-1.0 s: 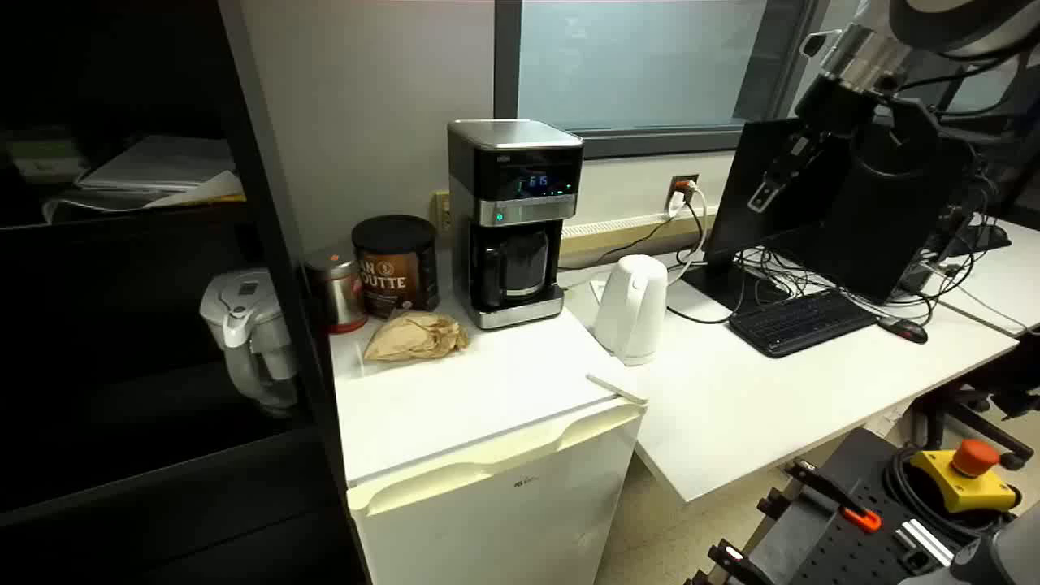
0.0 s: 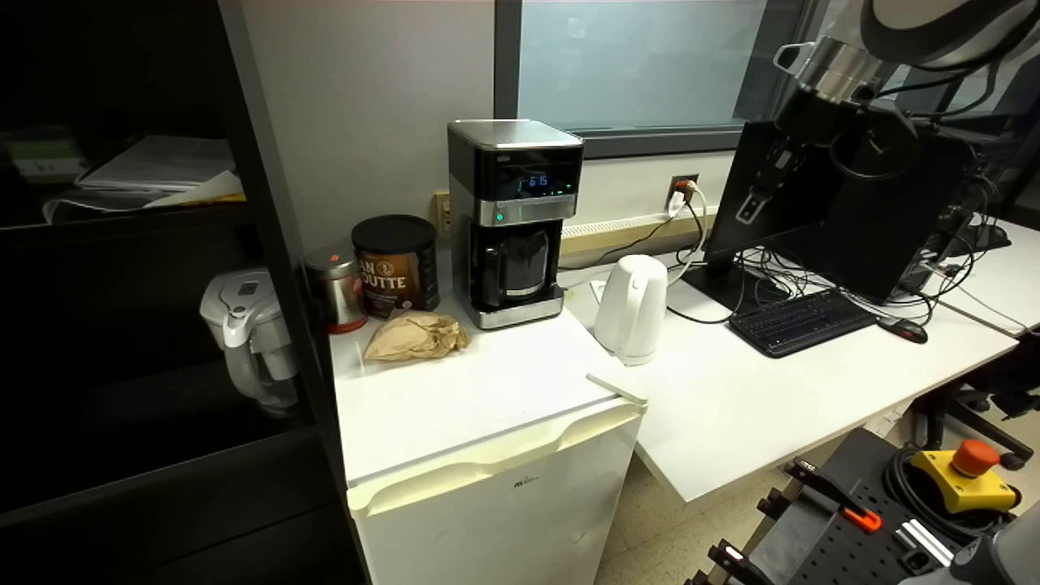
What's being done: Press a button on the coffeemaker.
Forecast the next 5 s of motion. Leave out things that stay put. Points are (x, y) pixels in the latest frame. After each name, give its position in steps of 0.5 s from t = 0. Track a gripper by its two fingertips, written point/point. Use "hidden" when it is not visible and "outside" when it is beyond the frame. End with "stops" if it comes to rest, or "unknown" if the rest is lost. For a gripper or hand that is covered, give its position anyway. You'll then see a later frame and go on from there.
gripper: (756, 201)/(743, 219) (726, 210)/(722, 234) (682, 215)/(683, 225) (638, 209)/(639, 210) (609, 209)/(609, 210) (590, 212)/(591, 213) (577, 206)/(577, 207) (565, 208)/(565, 210) stops

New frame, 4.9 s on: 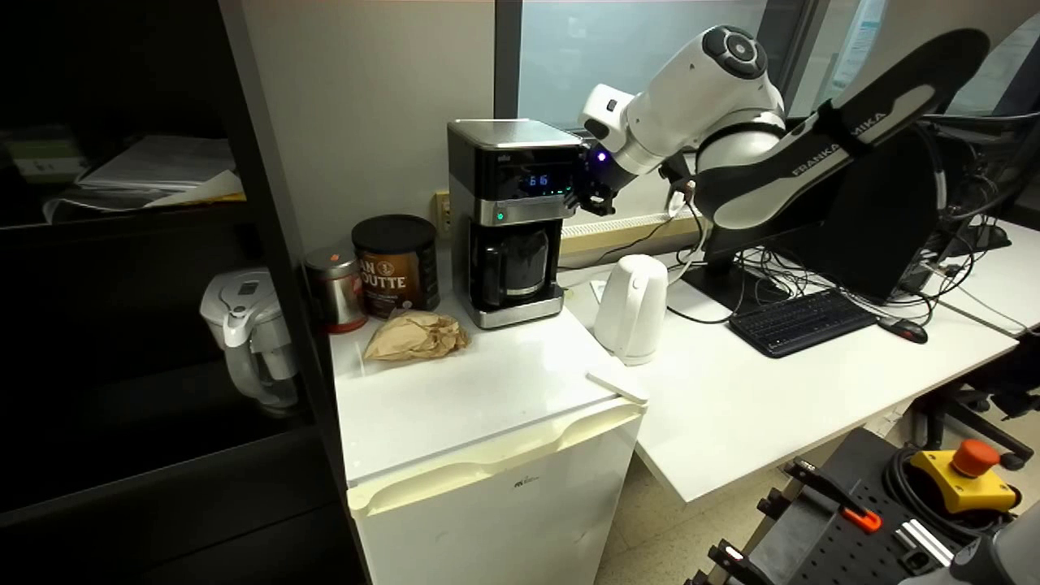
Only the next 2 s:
gripper: (566, 203)/(567, 205) (576, 208)/(577, 209) (589, 226)/(589, 227) (596, 233)/(597, 234) (599, 243)/(600, 244)

